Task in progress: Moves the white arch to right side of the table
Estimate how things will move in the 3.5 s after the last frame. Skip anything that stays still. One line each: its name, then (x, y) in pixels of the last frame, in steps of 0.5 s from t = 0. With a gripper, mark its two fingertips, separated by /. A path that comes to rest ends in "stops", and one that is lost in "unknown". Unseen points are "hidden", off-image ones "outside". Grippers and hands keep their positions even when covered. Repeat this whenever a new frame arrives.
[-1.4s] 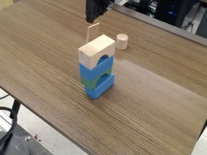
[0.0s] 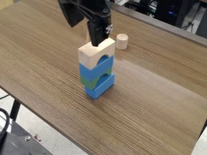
white wooden arch block: (97, 52) (97, 52) (97, 52) (98, 52) (100, 49) (128, 36) (148, 55) (139, 71)
black robot gripper: (72, 27)/(95, 46) (76, 35)/(99, 54) (81, 41)/(104, 59) (88, 50)/(103, 62) (91, 47)/(105, 59) (119, 35)/(136, 47) (138, 52)/(157, 65) (129, 70)/(148, 79)

